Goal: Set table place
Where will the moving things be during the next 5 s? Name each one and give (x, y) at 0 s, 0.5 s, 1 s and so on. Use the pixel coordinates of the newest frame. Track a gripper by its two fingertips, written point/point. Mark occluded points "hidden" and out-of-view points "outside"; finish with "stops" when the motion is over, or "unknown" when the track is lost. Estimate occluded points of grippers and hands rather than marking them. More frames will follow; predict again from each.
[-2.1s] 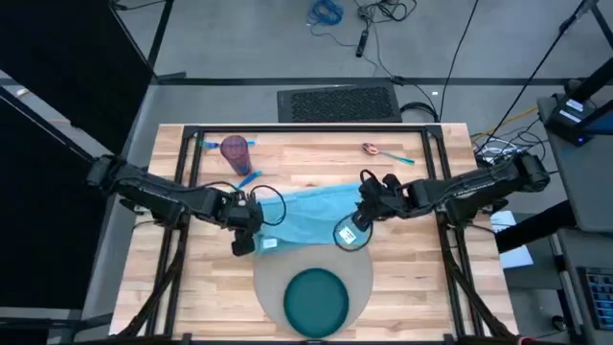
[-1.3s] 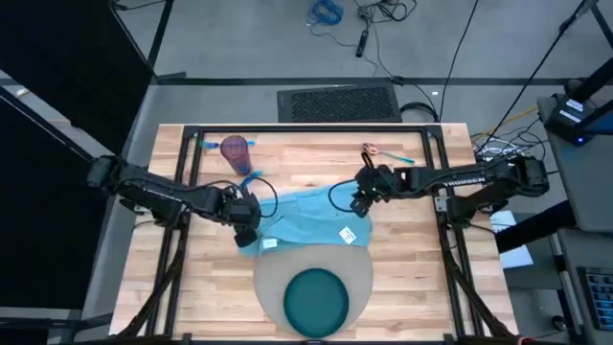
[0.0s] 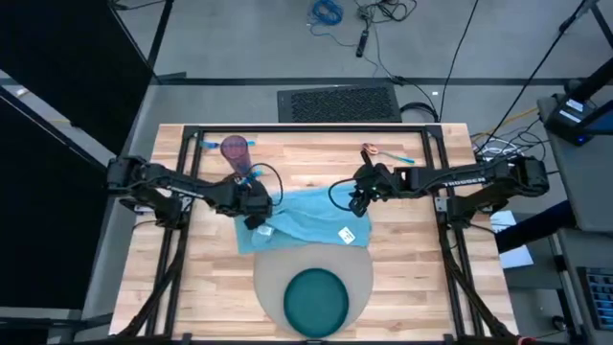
left gripper: (262, 215)/(261, 210) (258, 223)/(256, 209) (251, 245)/(256, 229) (253, 248)/(259, 233) (256, 248)/(261, 235) (258, 248)/(262, 236) (258, 248)/(262, 236) (258, 248)/(262, 236) (258, 246)/(261, 238) (260, 242)/(262, 237) (262, 233)/(262, 229)
right gripper: (359, 209)/(356, 193) (361, 212)/(357, 196) (363, 218)/(357, 200) (365, 229)/(359, 213) (368, 240)/(360, 226) (364, 245)/(356, 234) (362, 248)/(356, 237) (360, 246)/(357, 241) (358, 246)/(356, 243) (357, 244)/(355, 241) (359, 237)/(357, 234)

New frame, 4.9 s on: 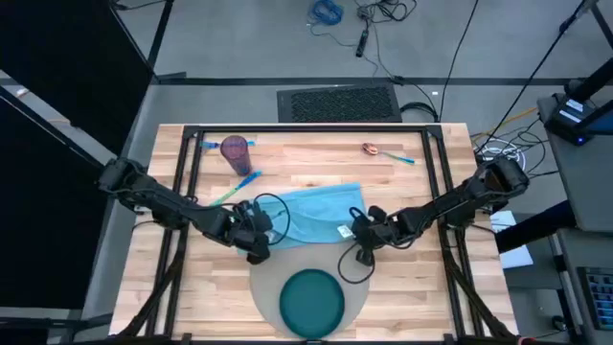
light blue cloth napkin: (301, 218) (301, 218) (301, 217) (300, 208) (299, 202) (299, 205) (300, 209) stops
left gripper: (262, 237)/(263, 233) (261, 217)/(259, 214) (262, 198)/(259, 196) (261, 182)/(258, 179) (261, 179)/(258, 176) (261, 190)/(258, 188) (261, 202)/(258, 199) (262, 219)/(259, 217) (261, 229)/(259, 226) (261, 231)/(259, 229) (262, 235)/(260, 232)
right gripper: (357, 241)/(355, 239) (364, 219)/(363, 216) (358, 190)/(357, 186) (351, 164)/(351, 160) (347, 155)/(347, 151) (350, 174)/(350, 170) (353, 193)/(352, 189) (354, 209)/(353, 205) (354, 214)/(353, 210) (354, 217)/(353, 213) (356, 223)/(355, 219)

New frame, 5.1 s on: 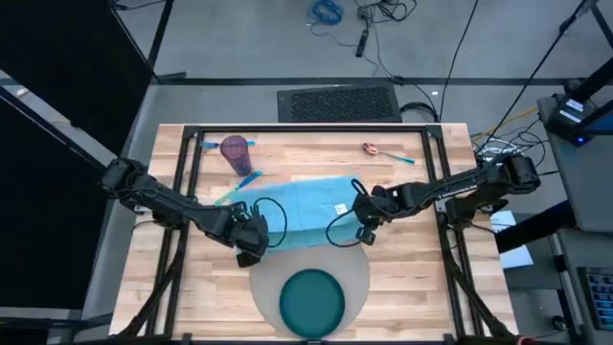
left gripper: (262, 236)/(260, 233) (262, 236)/(260, 233) (261, 237)/(260, 233) (260, 239)/(261, 230) (258, 240)/(261, 228) (261, 239)/(264, 228) (266, 237)/(267, 229) (272, 235)/(271, 230) stops
right gripper: (356, 224)/(355, 220) (358, 227)/(357, 223) (360, 230)/(358, 225) (361, 231)/(358, 224) (362, 233)/(358, 223) (361, 235)/(358, 225) (360, 238)/(358, 231) (359, 240)/(357, 236) (358, 233)/(357, 229) (358, 228)/(356, 224) (359, 216)/(357, 212)

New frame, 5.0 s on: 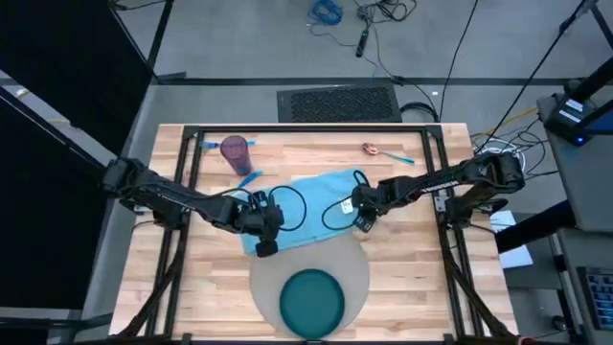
light blue cloth napkin: (303, 212) (307, 206) (311, 199) (312, 199) (312, 198) (312, 198) (315, 199) (319, 202) (319, 202) (316, 200) (314, 198)
left gripper: (273, 238)/(272, 233) (273, 239)/(272, 234) (273, 239)/(272, 234) (270, 231)/(268, 227) (266, 224)/(264, 219) (271, 222)/(269, 217) (274, 226)/(272, 221) (273, 234)/(273, 229) (273, 239)/(273, 234) stops
right gripper: (359, 216)/(357, 212) (357, 205)/(355, 201) (350, 198)/(348, 195) (335, 214)/(333, 210) (321, 229)/(319, 225) (328, 224)/(326, 221) (332, 216)/(330, 212) (335, 205)/(334, 202) (336, 196)/(335, 192) (335, 187)/(334, 183) (333, 178)/(333, 174)

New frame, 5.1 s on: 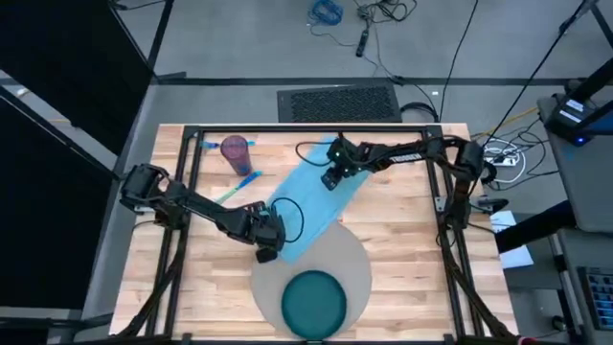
left gripper: (274, 242)/(275, 238) (273, 235)/(273, 230) (267, 230)/(267, 225) (265, 230)/(265, 225) (265, 231)/(265, 226) (265, 233)/(265, 229) (265, 237)/(266, 232) (265, 243)/(266, 239) (266, 247)/(268, 243) (266, 248)/(267, 243) (263, 239)/(264, 234)
right gripper: (333, 176)/(333, 172) (327, 180)/(327, 177) (320, 223)/(318, 219) (316, 233)/(314, 229) (325, 218)/(323, 214) (329, 204)/(328, 201) (331, 195)/(330, 191) (329, 191)/(329, 187) (329, 181)/(328, 177) (323, 174)/(322, 170) (312, 197)/(310, 193)

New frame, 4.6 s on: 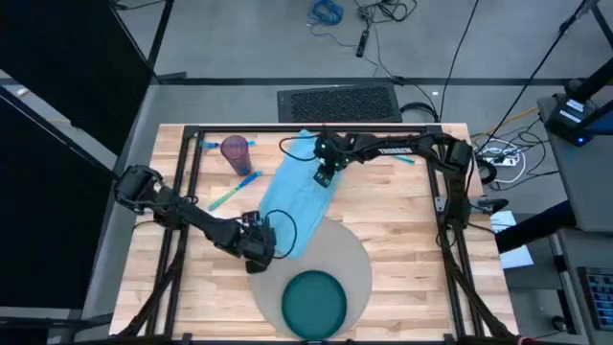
left gripper: (265, 248)/(267, 243) (262, 237)/(263, 232) (257, 234)/(259, 229) stops
right gripper: (322, 172)/(321, 169) (310, 203)/(308, 199) (299, 230)/(298, 226) (297, 244)/(293, 237) (298, 248)/(293, 237) (300, 251)/(293, 238) (300, 259)/(293, 246) (299, 259)/(294, 249) (297, 256)/(295, 252) stops

